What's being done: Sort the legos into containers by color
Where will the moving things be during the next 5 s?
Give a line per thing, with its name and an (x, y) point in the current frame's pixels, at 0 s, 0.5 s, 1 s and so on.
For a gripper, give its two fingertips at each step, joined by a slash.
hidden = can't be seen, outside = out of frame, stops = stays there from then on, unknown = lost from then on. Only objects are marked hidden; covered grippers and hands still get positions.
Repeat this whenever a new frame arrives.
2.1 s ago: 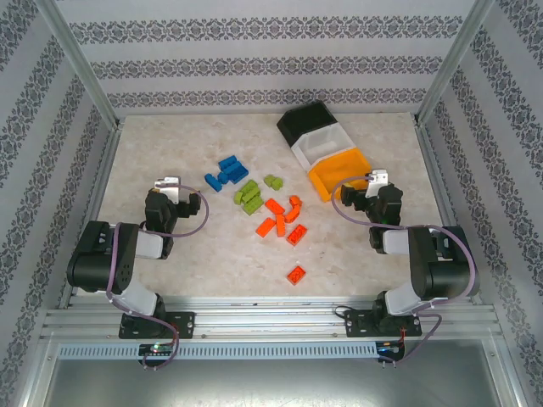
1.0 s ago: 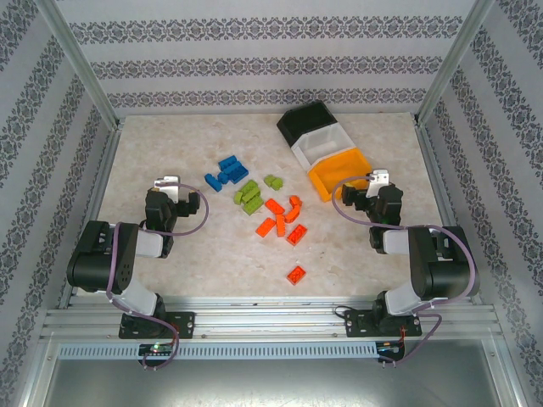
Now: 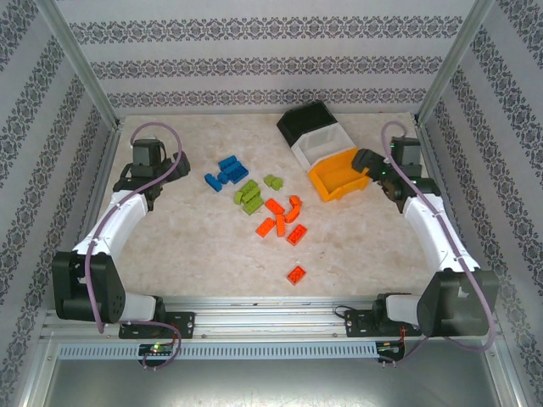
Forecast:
short orange brick: (296, 275) (296, 275) (296, 275) (302, 268) (317, 236) (334, 186) (333, 180) hidden hidden hidden hidden
robot's left gripper: (150, 171)/(179, 160) (184, 203)/(210, 195) (186, 206)/(212, 198) (186, 208)/(211, 198) (188, 210)/(213, 200) (190, 206)/(215, 196) (189, 206)/(214, 195) (190, 204)/(215, 193) (190, 209)/(215, 199) stops
robot's right gripper: (360, 159)/(386, 173) (295, 247)/(324, 243) (285, 282)/(307, 270) (292, 277)/(305, 269) (303, 238)/(316, 235) (329, 173)/(342, 176) (327, 177)/(342, 179) (321, 161)/(344, 164) (278, 232)/(301, 221) (287, 240)/(308, 226) (292, 238)/(309, 227)

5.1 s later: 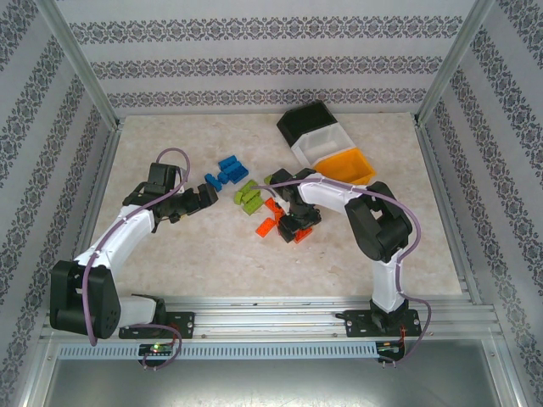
short orange brick: hidden hidden hidden (333, 188) (338, 206) (346, 229) stops
long orange brick: (302, 233) (315, 220) (330, 188) (337, 180) (341, 205) (352, 235) stops
black bin: (306, 123) (306, 123) (306, 123) (309, 127) (317, 140) (330, 159) stops
white bin: (322, 147) (322, 147) (322, 147) (324, 151) (332, 167) (344, 187) stops
yellow-orange bin: (341, 174) (341, 174) (341, 174) (343, 179) (349, 197) (360, 221) stops
robot's left gripper: (189, 209)/(213, 198) (190, 210)/(214, 197) (202, 210)/(226, 200) (200, 210)/(225, 201) (205, 205)/(230, 196) (212, 196)/(236, 187) (209, 199)/(233, 191) (200, 191)/(220, 183) (202, 187)/(218, 178) (206, 185)/(215, 179) (205, 187)/(212, 184)
robot's right gripper: (292, 238)/(308, 228) (304, 222)/(321, 215) (327, 177)/(345, 177) (324, 176)/(340, 178) (335, 212)/(352, 216) (338, 198)/(363, 205) (340, 170)/(365, 179) (307, 178)/(331, 184) (310, 192)/(335, 199) (311, 198)/(335, 205) (306, 191)/(329, 199)

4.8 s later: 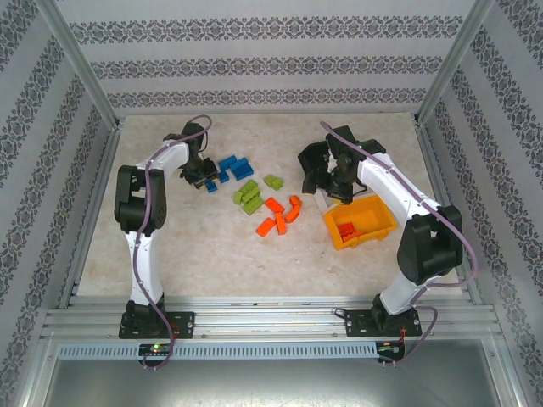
curved orange brick: (292, 215) (292, 215) (292, 215) (292, 215) (292, 215) (292, 215) (292, 215) (295, 215) (307, 210) (352, 208) (363, 223)
narrow blue brick: (209, 183) (234, 168) (300, 151) hidden hidden hidden hidden (332, 163) hidden (332, 163) (332, 163)
robot's left gripper: (206, 185)/(213, 181) (228, 164)/(233, 159) (306, 149)/(311, 144) (313, 156)/(320, 144) (307, 158)/(315, 148) (215, 168)/(229, 160) (206, 198)/(220, 190) (205, 200)/(220, 192) (208, 202)/(222, 194) (218, 201)/(231, 192) (219, 201)/(231, 191)
robot's right gripper: (308, 193)/(331, 201) (312, 191)/(334, 199) (342, 193)/(361, 206) (345, 194)/(364, 209) (332, 199)/(352, 212) (288, 195)/(311, 200) (287, 212)/(304, 217) (290, 217)/(298, 220) (293, 208)/(300, 210) (350, 210)/(357, 214) (355, 218)/(371, 227)

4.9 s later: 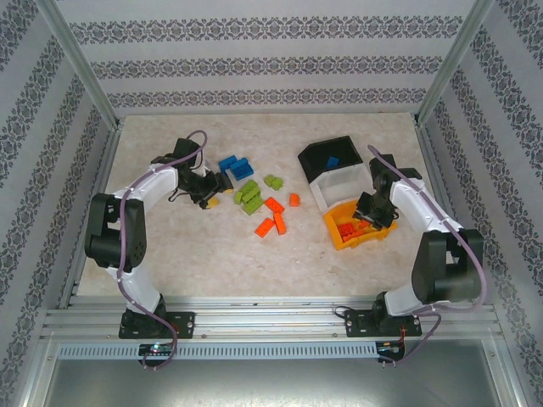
small blue brick: (223, 176) (223, 176) (223, 176) (223, 176) (222, 177) (221, 178) (233, 176) (263, 173) (293, 170) (317, 168) (317, 168)
robot's left gripper: (219, 202)/(231, 192) (216, 193)/(229, 183) (207, 181)/(221, 173) (214, 177)/(229, 171) (216, 178)/(228, 174) (215, 183)/(223, 180) (235, 169)/(243, 165) (312, 153)/(316, 146) (315, 150)/(322, 139) (247, 145)/(262, 139) (211, 168)/(229, 164)
robot's right gripper: (359, 220)/(369, 226) (353, 215)/(371, 225) (347, 209)/(366, 220) (346, 207)/(364, 217) (345, 204)/(363, 214) (343, 202)/(361, 213) (346, 201)/(364, 212) (343, 207)/(359, 219) (347, 212)/(363, 225) (325, 211)/(342, 221) (303, 202)/(322, 210)

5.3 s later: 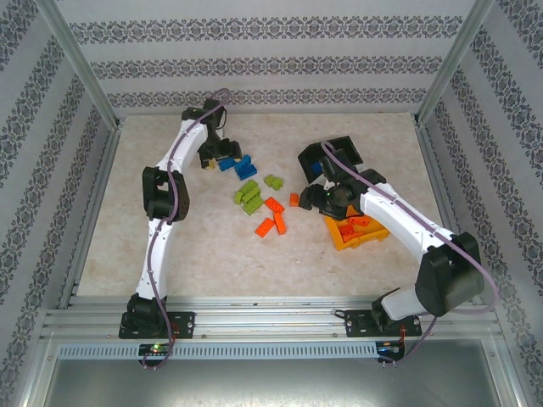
long blue brick: (227, 163) (227, 163) (227, 163) (229, 163) (249, 159) (284, 153) (318, 147) hidden hidden (338, 161) (338, 161)
rounded blue brick: (243, 162) (243, 162) (243, 162) (245, 163) (251, 166) (258, 168) (265, 170) stops
robot's left gripper: (214, 167)/(235, 161) (214, 169)/(234, 161) (217, 170)/(235, 159) (218, 169)/(232, 161) (253, 161)/(265, 152) (303, 152)/(313, 142) (314, 153)/(322, 138) (314, 153)/(324, 134) (269, 152)/(289, 139) (203, 198)/(224, 183) (197, 196)/(219, 181)
robot's right gripper: (304, 205)/(323, 213) (304, 204)/(323, 211) (305, 203)/(325, 210) (306, 204)/(325, 211) (326, 198)/(345, 209) (336, 206)/(354, 219) (337, 206)/(355, 219) (337, 206)/(354, 219) (306, 208)/(325, 217) (272, 219)/(289, 218) (278, 223)/(288, 222)

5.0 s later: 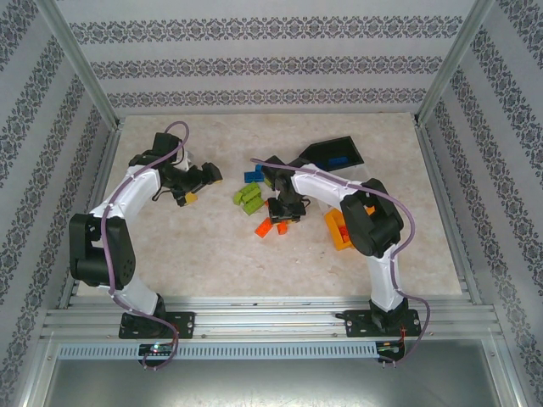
long orange brick: (282, 224) (310, 214) (344, 211) (364, 221) (371, 227) stops
small green brick: (238, 198) (238, 198) (238, 198) hidden hidden (238, 198) (238, 198) (233, 200) (228, 193) (254, 182) (302, 171)
robot's left gripper: (197, 196)/(219, 181) (197, 197)/(219, 183) (218, 203)/(242, 196) (233, 211)/(259, 214) (232, 202)/(258, 205) (226, 196)/(246, 199) (227, 199)/(240, 201) (230, 204)/(236, 205) (218, 201)/(223, 201) (280, 176)/(284, 175) (323, 172)/(326, 170)
robot's right gripper: (278, 223)/(288, 222) (282, 219)/(289, 219) (341, 209)/(349, 211) (365, 214)/(379, 219) (354, 201)/(374, 208) (345, 203)/(364, 210) (341, 205)/(360, 212) (336, 205)/(355, 211) (327, 207)/(346, 213) (351, 203)/(368, 215) (354, 203)/(370, 216)

